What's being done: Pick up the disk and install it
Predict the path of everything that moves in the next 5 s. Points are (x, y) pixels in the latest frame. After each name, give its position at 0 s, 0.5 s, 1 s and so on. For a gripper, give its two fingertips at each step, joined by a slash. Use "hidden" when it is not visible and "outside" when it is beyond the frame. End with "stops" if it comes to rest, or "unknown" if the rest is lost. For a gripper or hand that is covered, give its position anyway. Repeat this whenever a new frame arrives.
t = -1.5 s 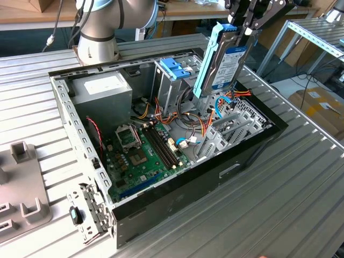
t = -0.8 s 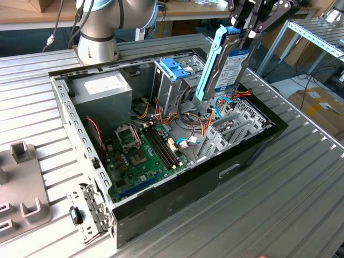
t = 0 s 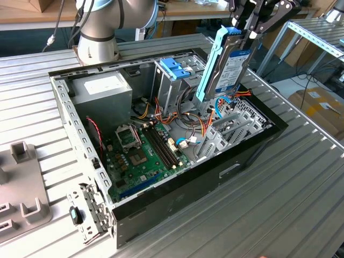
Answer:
hard disk in blue caddy: (229, 63) (230, 63) (231, 63) (231, 63) (232, 64) (233, 65) (234, 66) (234, 66) (234, 66) stops
gripper: (237, 41)/(246, 48) (237, 41)/(246, 48) (238, 41)/(247, 47) (239, 40)/(248, 47) (240, 41)/(248, 48) (241, 42)/(250, 49) (241, 42)/(250, 49) (242, 43)/(251, 49) (242, 43)/(251, 50) stops

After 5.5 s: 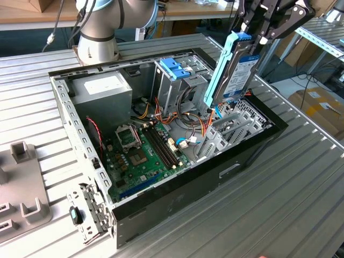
hard disk in blue caddy: (238, 69) (239, 70) (239, 70) (239, 71) (240, 71) (243, 74) (244, 76) stops
gripper: (246, 46)/(255, 53) (247, 47)/(256, 54) (247, 47)/(257, 54) (247, 47)/(257, 54) (248, 48)/(258, 55) (251, 50)/(261, 58) (254, 52)/(263, 59) stops

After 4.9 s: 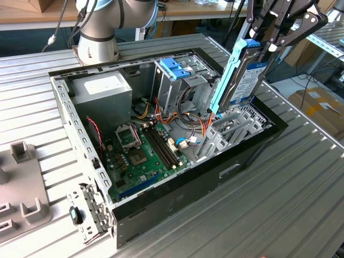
hard disk in blue caddy: (245, 76) (246, 77) (246, 78) (245, 80) (245, 81) (243, 83) stops
gripper: (254, 52)/(263, 60) (254, 52)/(264, 59) (255, 55)/(264, 62) (254, 57)/(263, 64) (254, 57)/(263, 65) (252, 59)/(262, 67) stops

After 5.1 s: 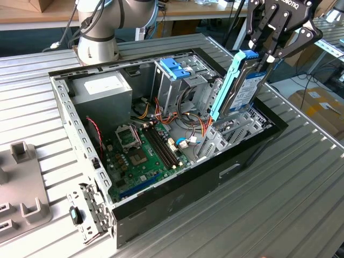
hard disk in blue caddy: (243, 86) (244, 86) (244, 87) (244, 87) (246, 88) (246, 89) (247, 90) stops

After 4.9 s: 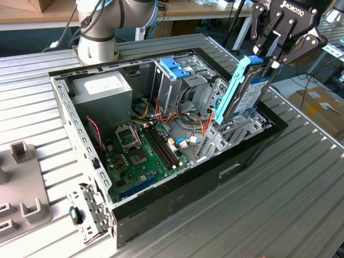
hard disk in blue caddy: (248, 91) (246, 94) (246, 95) (246, 95) (246, 95) (245, 96) stops
gripper: (257, 67)/(266, 74) (255, 70)/(264, 77) (255, 71)/(264, 78) (255, 71)/(264, 78) (254, 71)/(264, 79) (254, 72)/(263, 79) stops

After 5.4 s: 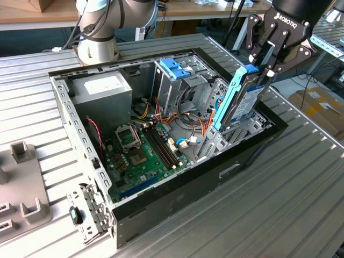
hard disk in blue caddy: (244, 98) (244, 99) (243, 100) (243, 101) (240, 105) (238, 109) (236, 113) (233, 117) (231, 121) (230, 124) (229, 125)
gripper: (253, 74)/(262, 82) (253, 74)/(262, 82) (253, 74)/(262, 82) (251, 77)/(260, 85) (248, 82)/(257, 89) (246, 85)/(255, 93) (243, 90)/(251, 98) (241, 95)/(248, 102) (238, 99)/(246, 106) (237, 102)/(244, 109) (236, 103)/(244, 110)

